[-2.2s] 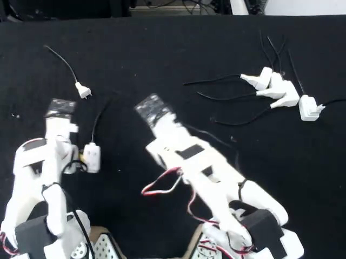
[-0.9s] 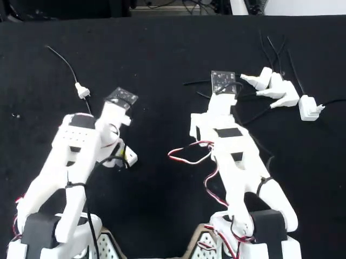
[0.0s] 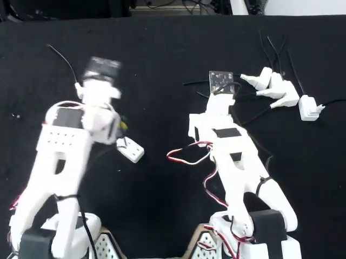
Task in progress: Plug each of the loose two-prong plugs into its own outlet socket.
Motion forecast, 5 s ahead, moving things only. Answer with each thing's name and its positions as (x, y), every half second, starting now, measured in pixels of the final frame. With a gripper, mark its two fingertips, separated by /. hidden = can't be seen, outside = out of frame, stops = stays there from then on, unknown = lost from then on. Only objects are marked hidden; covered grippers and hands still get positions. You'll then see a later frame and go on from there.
white two-prong plug with black cord: (82, 91) (82, 92) (81, 92) (81, 93) (81, 93) (81, 93) (80, 93) (86, 97) (101, 106) (116, 115) (149, 154)
left gripper: (117, 126)/(126, 128) (101, 137)/(114, 130) (86, 147)/(102, 133) (70, 158)/(90, 135) (64, 104)/(76, 96) (68, 101)/(79, 95) (73, 99)/(82, 95) (83, 98)/(91, 96) (103, 101)/(111, 99) (122, 103)/(131, 102) (159, 146)/(167, 151)
right gripper: (207, 135)/(217, 134) (207, 135)/(217, 134) (207, 135)/(217, 134) (207, 135)/(217, 134) (207, 135)/(217, 134) (207, 135)/(217, 134) (207, 135)/(217, 134) (208, 133)/(219, 132) (210, 127)/(222, 126) (212, 121)/(225, 120) (246, 131)/(262, 130)

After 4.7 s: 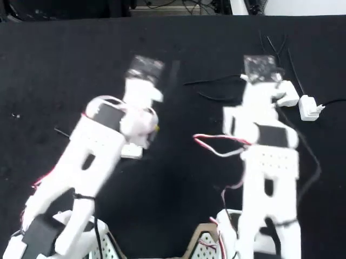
white outlet socket with black cord: (129, 149) (129, 149) hidden (129, 149) (129, 149) (129, 151) (131, 154) stops
white two-prong plug with black cord: (141, 139) (155, 164) (164, 179) (164, 179) (164, 179) (164, 179) (164, 179) hidden hidden hidden (171, 171)
left gripper: (150, 126)/(157, 129) (165, 159)/(173, 165) (158, 165)/(169, 173) (108, 132)/(122, 132) (99, 138)/(111, 136) (98, 144)/(108, 141) (99, 147)/(106, 144) (91, 147)/(97, 144) (85, 146)/(91, 143) stops
right gripper: (242, 115)/(257, 114) (248, 142)/(265, 140) (252, 158)/(270, 155) (231, 163)/(249, 155) (201, 176)/(211, 162) (189, 183)/(195, 166) (187, 183)/(191, 167) (181, 179)/(180, 166) (176, 175)/(173, 166) (177, 174)/(176, 166) (178, 174)/(178, 166)

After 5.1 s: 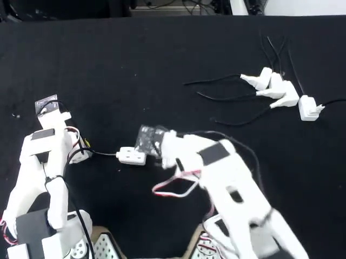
white two-prong plug with black cord: (169, 163) (151, 158) (120, 148) (120, 146) (121, 146) (121, 146) (121, 146) (121, 146) (121, 146) (121, 144) (121, 143)
left gripper: (83, 146)/(89, 142) (79, 140)/(85, 137) (75, 133)/(81, 129) (84, 131)/(91, 129) (100, 132)/(107, 131) (100, 133)/(107, 132) (96, 135)/(106, 133) (72, 131)/(96, 127) (95, 135)/(114, 138) (103, 136)/(109, 136) (105, 136)/(111, 136)
right gripper: (175, 167)/(176, 159) (152, 162)/(156, 155) (124, 153)/(128, 146) (124, 151)/(128, 144) (124, 151)/(128, 144) (124, 151)/(128, 144) (124, 151)/(128, 144) (124, 151)/(128, 144) (124, 151)/(128, 143) (125, 149)/(129, 142) (126, 148)/(130, 141)

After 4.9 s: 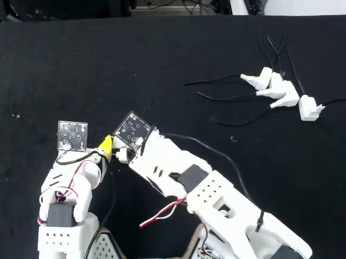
white two-prong plug with black cord: (121, 143) (122, 143) (123, 144) (123, 144) (125, 143) (128, 142) (130, 140) (145, 140) (152, 151) (151, 139) (145, 139)
left gripper: (104, 135)/(110, 135) (108, 137)/(114, 137) (109, 138)/(115, 138) (109, 138)/(115, 139) (112, 139)/(118, 140) (115, 140)/(121, 141) (101, 138)/(107, 138) (97, 141)/(103, 140) (100, 146)/(106, 145) (95, 145)/(101, 143) (95, 145)/(101, 143)
right gripper: (125, 148)/(130, 141) (126, 148)/(131, 141) (126, 148)/(131, 141) (126, 148)/(131, 141) (129, 147)/(134, 140) (131, 147)/(136, 140) (135, 145)/(139, 138) (149, 144)/(154, 137) (155, 151)/(161, 145) (155, 139)/(161, 133) (148, 139)/(154, 133)

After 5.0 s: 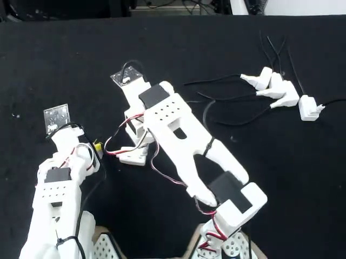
white two-prong plug with black cord: (145, 139) (143, 143) (141, 147) (161, 154) (182, 161) (186, 162) (187, 162) (189, 161) (190, 163) (180, 152) (148, 140)
left gripper: (95, 145)/(101, 143) (95, 145)/(101, 143) (95, 145)/(101, 143) (95, 145)/(101, 143) (95, 145)/(101, 143) (95, 145)/(101, 143) (95, 145)/(101, 143) (95, 145)/(101, 143) (95, 145)/(101, 143) (94, 143)/(100, 141) (89, 134)/(96, 132)
right gripper: (148, 139)/(154, 133) (146, 142)/(152, 136) (144, 146)/(150, 140) (166, 155)/(171, 148) (188, 164)/(191, 157) (193, 166)/(195, 158) (193, 165)/(196, 158) (195, 165)/(197, 157) (197, 167)/(199, 159) (187, 156)/(189, 149) (152, 145)/(156, 138)

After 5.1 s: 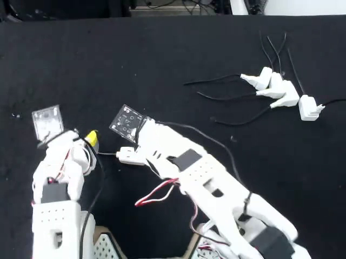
white two-prong plug with black cord: (141, 137) (121, 138) (121, 138) (121, 138) (122, 139) (122, 141) hidden hidden hidden hidden hidden
left gripper: (88, 133)/(96, 131) (83, 135)/(105, 131) (80, 133)/(102, 128) (83, 131)/(106, 129) (88, 131)/(110, 132) (90, 130)/(112, 131) (88, 131)/(111, 132) (89, 132)/(112, 133) (89, 133)/(112, 134) (90, 134)/(112, 135) (96, 136)/(113, 137)
right gripper: (145, 143)/(150, 135) (126, 144)/(130, 137) (126, 144)/(130, 137) (126, 144)/(130, 137) (127, 145)/(131, 138) stops

